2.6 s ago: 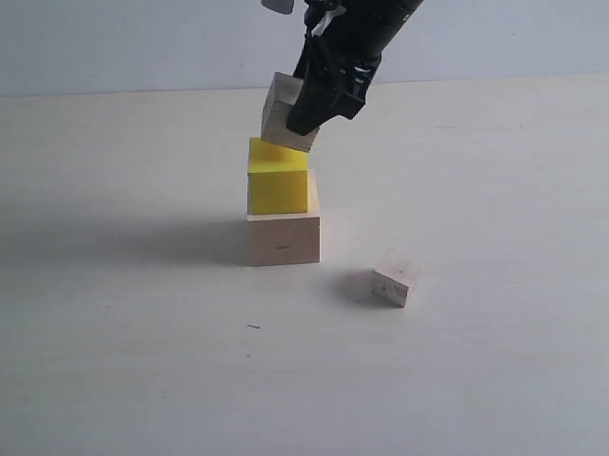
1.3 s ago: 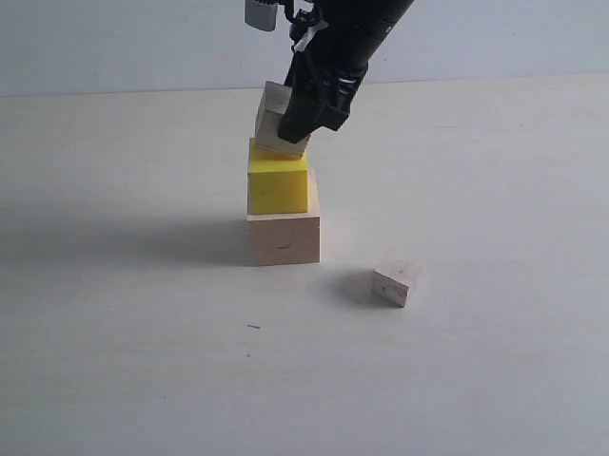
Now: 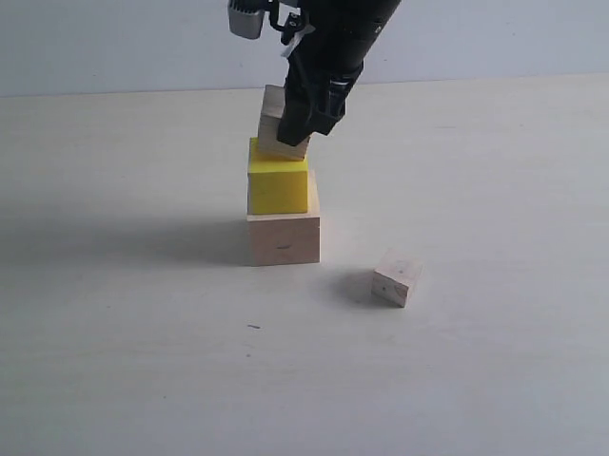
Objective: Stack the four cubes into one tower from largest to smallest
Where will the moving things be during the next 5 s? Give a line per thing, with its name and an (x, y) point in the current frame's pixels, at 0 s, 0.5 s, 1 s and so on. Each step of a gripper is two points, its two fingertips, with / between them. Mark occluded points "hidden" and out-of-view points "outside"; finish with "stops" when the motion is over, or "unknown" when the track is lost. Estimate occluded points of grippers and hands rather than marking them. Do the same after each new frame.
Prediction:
medium wooden cube: (285, 123) (280, 124) (280, 124) (277, 124) (276, 123) (275, 123) (272, 123) (273, 126) (274, 135) stops
robot's right gripper: (282, 142)/(288, 104) (278, 145)/(282, 105) (279, 145)/(283, 104) (277, 145)/(281, 105) (274, 143)/(279, 103) (274, 143)/(279, 103) (272, 143)/(277, 103) (272, 145)/(277, 105) (273, 149)/(278, 104) (272, 148)/(278, 103) (269, 130)/(278, 84)

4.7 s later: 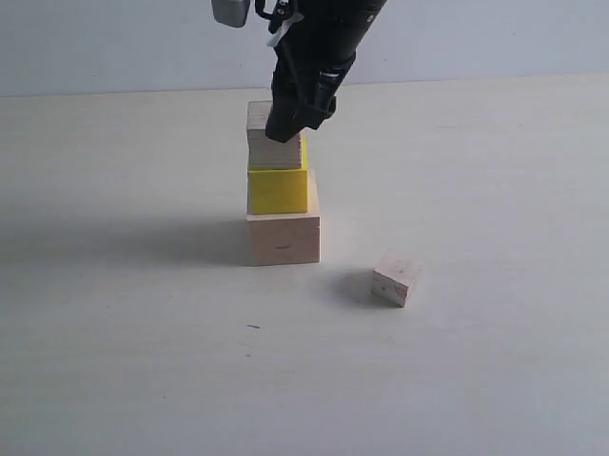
robot's right gripper: (271, 139)/(278, 93) (268, 119)/(279, 72) (294, 46)/(295, 44) (367, 66)/(367, 66) (430, 199)/(430, 198) (405, 240)/(438, 207) (391, 264)/(420, 231) (386, 285)/(411, 251) (384, 295)/(407, 261) (383, 299)/(405, 265) (386, 294)/(403, 268)

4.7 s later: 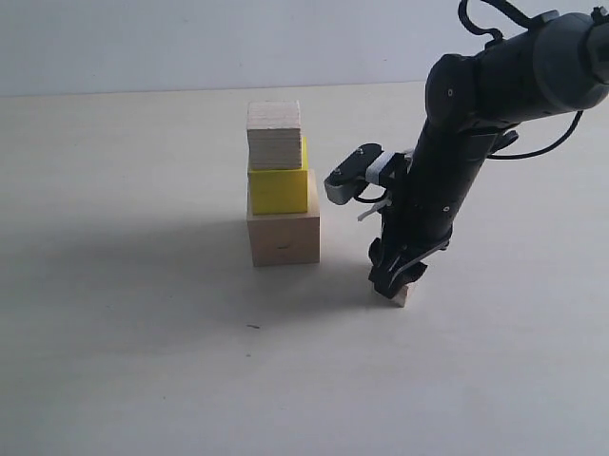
small wooden cube: (396, 279) (409, 276) (431, 123) (393, 74) (374, 45) (341, 41) (294, 37) (284, 51) (278, 61) (271, 68) (266, 73)
robot's right gripper: (383, 296)/(404, 265) (398, 292)/(413, 264) (416, 131)/(438, 106) (376, 77)/(389, 55) (360, 55)/(369, 35) (334, 59)/(342, 37) (281, 45)/(287, 16) (270, 66)/(276, 37) (260, 74)/(266, 45) (254, 87)/(259, 58) (253, 88)/(259, 60)

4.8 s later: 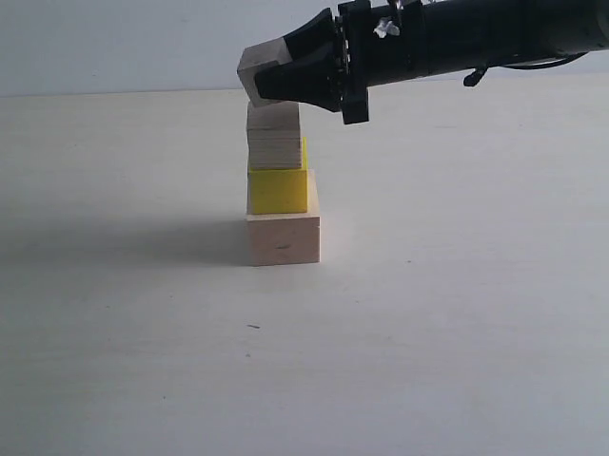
small wooden cube: (266, 72) (266, 75) (266, 82) (273, 88) (280, 93) (280, 93) (280, 93) (280, 93) (280, 93) (278, 93) (275, 93)
robot's left gripper: outside outside outside outside outside (20, 166)/(21, 167) (101, 39)/(102, 39) (151, 78)/(152, 78) (176, 68)/(177, 68) (218, 64)/(219, 64) (237, 72)/(238, 72)
robot's right gripper: (253, 88)/(259, 60) (253, 92)/(259, 65) (254, 99)/(260, 73) (254, 99)/(260, 73) (250, 93)/(261, 61) outside (354, 45)/(355, 45) (339, 60)/(340, 60) (320, 87)/(321, 87) (316, 91)/(317, 91) (315, 88)/(315, 88)

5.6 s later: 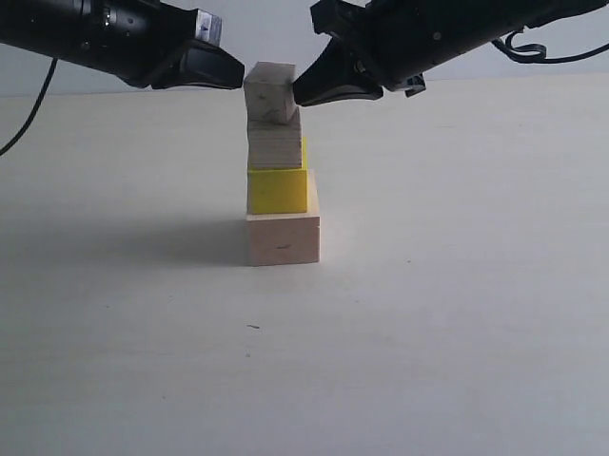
robot's left gripper: (242, 76)/(243, 76) (244, 79)/(245, 79) (247, 84)/(248, 84) (245, 89)/(246, 89) (233, 81)/(233, 81) (240, 88)/(240, 87) (247, 89)/(248, 89) (250, 93)/(250, 93) (223, 77)/(224, 77) (102, 40)/(103, 40) outside
robot's right gripper: (295, 94)/(295, 95) (304, 96)/(304, 96) (305, 95)/(305, 95) (304, 96)/(305, 97) (304, 97)/(304, 97) (306, 91)/(306, 91) (306, 90)/(306, 90) (306, 90)/(306, 90) (323, 75)/(323, 75) outside outside

